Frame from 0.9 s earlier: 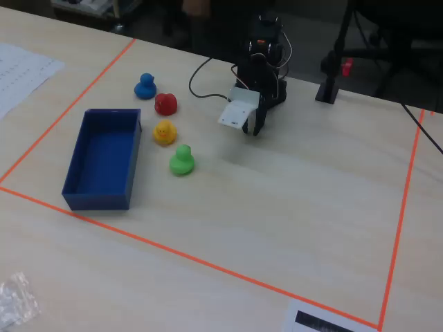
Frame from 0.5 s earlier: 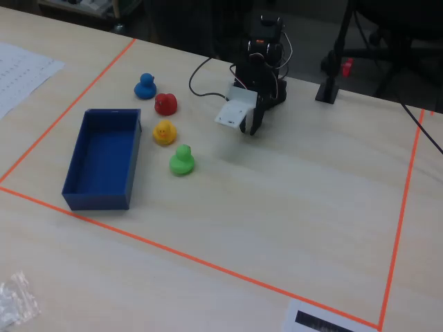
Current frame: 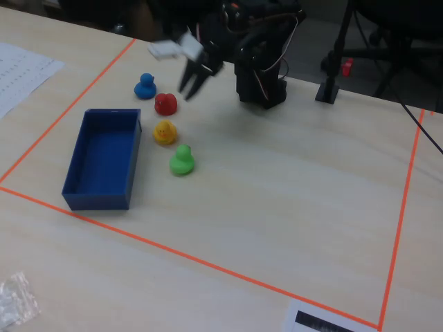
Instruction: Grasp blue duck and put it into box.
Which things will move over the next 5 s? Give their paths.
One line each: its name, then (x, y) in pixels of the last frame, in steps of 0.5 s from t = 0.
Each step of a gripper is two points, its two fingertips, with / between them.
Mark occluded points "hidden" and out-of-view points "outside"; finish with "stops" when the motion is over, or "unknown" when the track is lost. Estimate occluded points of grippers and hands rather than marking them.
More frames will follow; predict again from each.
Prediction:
blue rubber duck: (145, 87) (145, 87) (145, 87) (145, 87) (145, 87) (144, 88) (137, 86) (121, 101) (115, 140) (114, 150) (114, 151)
gripper: (181, 99)/(185, 104) (119, 24)/(111, 30) (121, 48)/(112, 58) (132, 65)/(125, 77) (140, 83)/(134, 97) (143, 89)/(138, 101) (137, 86)/(135, 90) (114, 108)/(113, 111) (102, 134)/(102, 142) (162, 129)/(163, 130) (238, 134)/(238, 134)

